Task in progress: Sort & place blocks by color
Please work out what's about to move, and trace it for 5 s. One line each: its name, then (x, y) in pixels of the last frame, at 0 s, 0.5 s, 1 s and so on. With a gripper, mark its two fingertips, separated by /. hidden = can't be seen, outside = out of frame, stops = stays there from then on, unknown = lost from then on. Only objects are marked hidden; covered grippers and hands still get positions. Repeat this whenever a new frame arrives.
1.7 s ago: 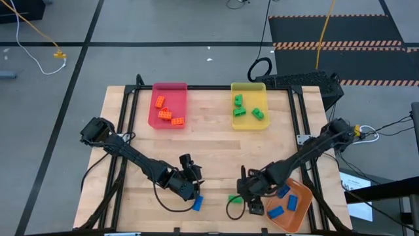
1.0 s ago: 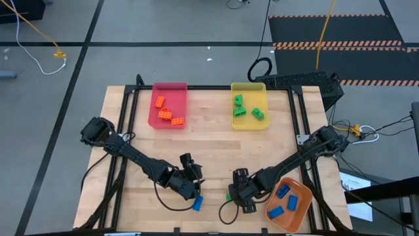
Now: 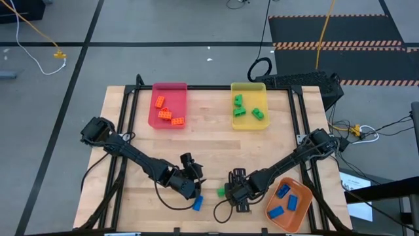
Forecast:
green block: (224, 192) (224, 192) (224, 192) (224, 192) (224, 187) (224, 182) (235, 122) (259, 107) stops
robot's left gripper: (203, 167)/(206, 179) (203, 167)/(206, 179) (203, 167)/(206, 179) (202, 167)/(205, 179) (202, 166)/(204, 179) (202, 166)/(204, 179) (201, 167)/(204, 179) (201, 167)/(204, 179) (201, 167)/(204, 179) (200, 173)/(202, 185) (191, 189)/(194, 200)
robot's right gripper: (236, 191)/(236, 181) (237, 190)/(236, 183) (232, 189)/(231, 180) (225, 196)/(223, 181) (224, 195)/(223, 184) (223, 182)/(223, 175) (233, 126)/(236, 120) (252, 104)/(255, 99) (250, 110)/(257, 99) (242, 120)/(251, 108) (228, 147)/(230, 131)

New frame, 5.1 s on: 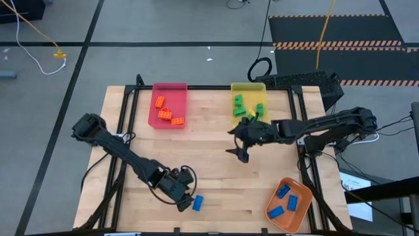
blue block: (198, 203) (198, 203) (198, 203) hidden hidden (187, 200) (187, 200) hidden (187, 200) hidden hidden
robot's left gripper: (190, 189)/(194, 200) (192, 197)/(199, 206) (191, 197)/(199, 206) (193, 196)/(201, 206) (193, 189)/(199, 197) (192, 189)/(193, 190) (193, 192)/(194, 200) (191, 197)/(182, 212) (190, 193)/(177, 200) (192, 194)/(178, 199) (189, 197)/(184, 199)
robot's right gripper: (226, 150)/(228, 133) (226, 157)/(227, 142) (230, 167)/(228, 150) (233, 169)/(230, 152) stops

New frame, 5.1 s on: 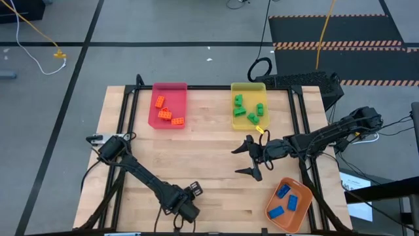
blue block: hidden (211, 191) (223, 185) (234, 180) (238, 182) (238, 182) (236, 183) (242, 182) (247, 181) (261, 186) (277, 193)
robot's left gripper: (190, 196)/(185, 199) (209, 182)/(209, 188) (234, 182)/(234, 188) (239, 175)/(240, 181) (239, 180)/(238, 186) (238, 178)/(237, 184) (235, 179)/(234, 184) (234, 171)/(233, 185) (223, 158)/(224, 172) (231, 151)/(233, 165) (229, 163)/(229, 177)
robot's right gripper: (234, 170)/(232, 153) (239, 182)/(233, 164) (242, 186)/(236, 167) (242, 185)/(239, 166) (243, 183)/(240, 171) (242, 184)/(239, 177) (237, 186)/(235, 180) (238, 185)/(237, 181) (247, 181)/(246, 176) (267, 191)/(265, 186) (291, 199)/(291, 196)

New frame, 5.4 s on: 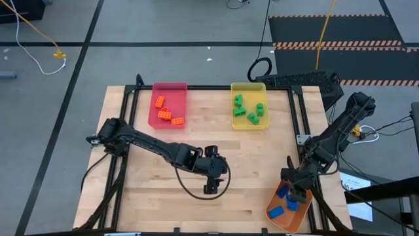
robot's left gripper: (223, 165)/(224, 179) (219, 164)/(219, 178) (229, 157)/(229, 170) (237, 139)/(241, 153) (218, 137)/(222, 151) (207, 136)/(210, 147) (205, 140)/(207, 153) (208, 142)/(210, 155) (205, 147)/(205, 148) (190, 144)/(190, 144) (173, 138)/(173, 138)
robot's right gripper: (293, 203)/(294, 198) (289, 207)/(288, 200) (268, 196)/(263, 186) (250, 168)/(249, 157) (249, 166)/(248, 156) (245, 157)/(245, 147) (246, 159)/(245, 149) (246, 155)/(246, 146) (248, 151)/(248, 151) (256, 149)/(256, 149) (265, 145)/(265, 145)

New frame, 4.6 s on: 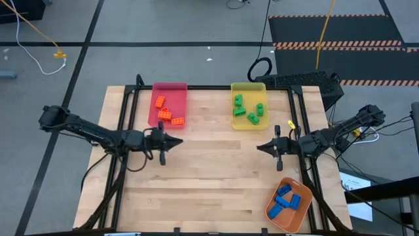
robot's left gripper: (184, 141)/(184, 142) (172, 138)/(172, 138) (168, 137)/(168, 137) (168, 136)/(168, 136) (168, 142)/(168, 142) (168, 143)/(168, 143) (168, 142)/(168, 142) (165, 139)/(165, 139) stops
robot's right gripper: (257, 148)/(257, 148) (269, 143)/(269, 143) (268, 149)/(268, 149) (264, 147)/(264, 147) stops

